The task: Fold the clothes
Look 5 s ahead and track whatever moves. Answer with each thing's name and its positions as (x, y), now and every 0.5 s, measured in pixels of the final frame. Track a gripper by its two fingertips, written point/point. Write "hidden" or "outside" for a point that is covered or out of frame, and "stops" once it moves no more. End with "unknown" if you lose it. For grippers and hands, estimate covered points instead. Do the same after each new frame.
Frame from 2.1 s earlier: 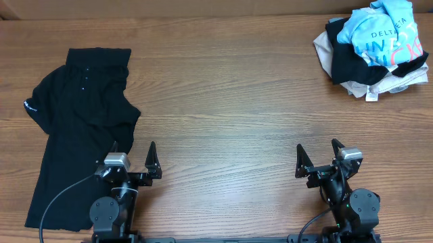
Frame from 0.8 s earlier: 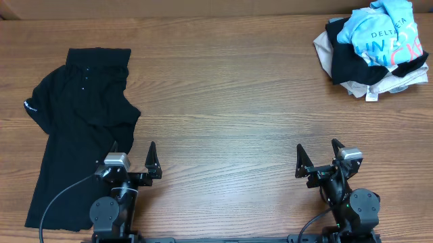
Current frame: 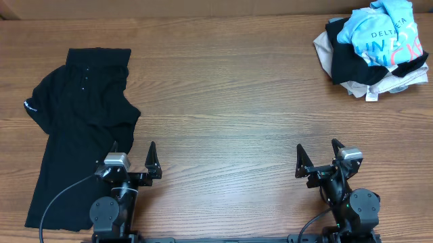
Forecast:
black shirt: (83, 134) (83, 134) (83, 134) (83, 134) (83, 134) (83, 134) (83, 134) (83, 134) (82, 133) (86, 125) (113, 103)
robot's left gripper: (117, 143)/(152, 142) (116, 143)/(151, 142) (119, 139)/(155, 142) (97, 132)/(141, 135) (120, 87)/(158, 96) (84, 97)/(117, 89) (84, 119)/(101, 113) (90, 122)/(104, 117) (102, 108)/(103, 108) (100, 58)/(100, 58) outside
robot's right gripper: (299, 146)/(333, 141) (300, 146)/(333, 141) (294, 147)/(327, 137) (307, 137)/(345, 123) (291, 90)/(324, 87) (262, 98)/(280, 99) (251, 103)/(268, 102) (251, 103)/(268, 102) (251, 103)/(269, 102) (247, 103)/(264, 102) (209, 106)/(224, 99)

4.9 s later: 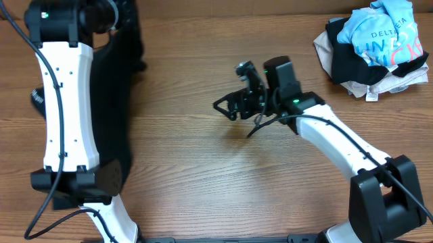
black shirt: (97, 108) (158, 89) (159, 87) (160, 84) (165, 80) (176, 76) (190, 81) (185, 82) (193, 95) (195, 76) (209, 108)
robot's left gripper: (135, 10)/(135, 10) outside outside outside outside outside outside (78, 22)/(78, 22) (71, 16)/(71, 16) (76, 36)/(76, 36) (136, 99)/(136, 99)
robot's right gripper: (216, 106)/(232, 99) (206, 103)/(224, 96) (185, 110)/(206, 102) (178, 105)/(198, 104) (170, 119)/(188, 117) (188, 119)/(188, 119) (266, 105)/(266, 105) (324, 94)/(324, 94) (311, 79)/(311, 79) (304, 76)/(304, 76) (289, 145)/(289, 145)

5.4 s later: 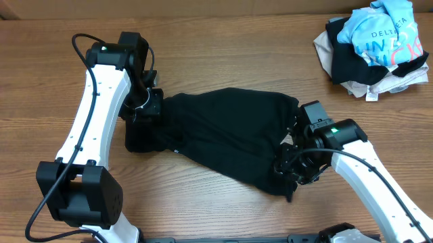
black shirt: (221, 134) (221, 134) (221, 134) (221, 131) (205, 117) (205, 88) (225, 96) (211, 99) (225, 19) (219, 36) (212, 72)
robot's left gripper: (152, 120)/(152, 120) (152, 110)/(152, 110) (151, 109)/(151, 109) (149, 109)/(149, 109) (114, 76)/(114, 76) (90, 31)/(90, 31) outside (29, 12)/(29, 12) outside (104, 37)/(104, 37) (143, 83)/(143, 83)
robot's right gripper: (271, 171)/(288, 177) (274, 160)/(297, 168) (276, 174)/(294, 183) (290, 181)/(290, 181) (308, 123)/(308, 123) (334, 79)/(334, 79) (399, 76)/(399, 76) (356, 41)/(356, 41) outside (299, 41)/(299, 41) (295, 87)/(295, 87)

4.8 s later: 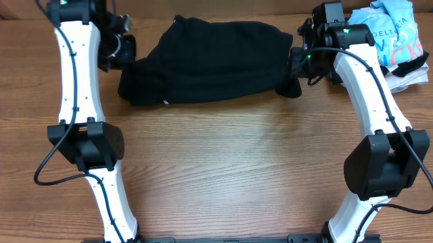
black shirt: (211, 63) (213, 86) (214, 105) (214, 106) (214, 107) (214, 107) (214, 107) (214, 106) (218, 106) (224, 103) (229, 97)
robot's left gripper: (135, 69)/(135, 69) (135, 109)/(135, 109) (136, 145)/(136, 145) (129, 140)/(140, 139) (139, 153)/(149, 151) (138, 163)/(149, 159) (137, 172)/(150, 167) (150, 163)/(150, 162) (139, 132)/(139, 131) (129, 121)/(129, 121) (157, 74)/(157, 74)
robot's right gripper: (294, 75)/(294, 75) (292, 120)/(292, 120) (284, 158)/(301, 164) (279, 150)/(298, 156) (278, 162)/(296, 170) (281, 161)/(299, 171) (281, 156)/(299, 166) (288, 158)/(293, 161) (298, 168)/(298, 168) (301, 181)/(301, 181) (302, 155)/(302, 155)

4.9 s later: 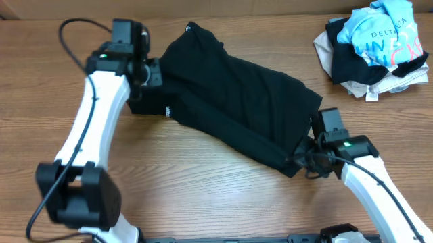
black shirt: (229, 97) (230, 97) (229, 97) (228, 97) (227, 97) (232, 101) (238, 105) (233, 111) (221, 118) (209, 125) (206, 126)
robot's left gripper: (151, 78)/(151, 78) (168, 74)/(173, 73) (141, 81)/(172, 79) (135, 79)/(165, 82) (119, 85)/(151, 87) (132, 92)/(162, 92) (152, 127)/(172, 126) (124, 153)/(148, 153) (96, 165)/(124, 161) (113, 107)/(145, 102) (151, 54)/(179, 60)
robot's right gripper: (301, 159)/(301, 159) (301, 139)/(306, 142) (291, 131)/(316, 143) (286, 150)/(287, 151) (287, 162)/(287, 162) (310, 155)/(312, 156) (324, 146)/(326, 147) (322, 150)/(324, 151) (319, 153)/(325, 156) (320, 106)/(338, 112) (298, 98)/(316, 101)

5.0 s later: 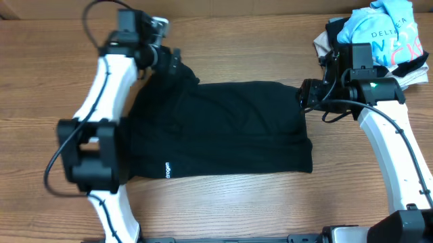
black shirt: (206, 126) (206, 126) (206, 126) (207, 127) (208, 128) (208, 129) (208, 129) (208, 129) (207, 129) (208, 137) (208, 142)
robot's left gripper: (151, 54)/(179, 60) (148, 57)/(175, 62) (161, 62)/(167, 63) (162, 67)/(162, 67) (161, 67)/(161, 67) (163, 77)/(163, 77) (163, 78)/(163, 78) (162, 80)/(162, 80) (150, 76)/(150, 76) (144, 86)/(144, 86) (136, 130)/(151, 129)
robot's right gripper: (298, 98)/(316, 101) (300, 107)/(318, 110) (301, 103)/(317, 107) (301, 87)/(311, 89) (294, 85)/(302, 86) (289, 91)/(303, 93) (288, 84)/(304, 87) (292, 89)/(300, 90) (300, 95)/(300, 95) (313, 102)/(313, 102) (308, 129)/(325, 135)

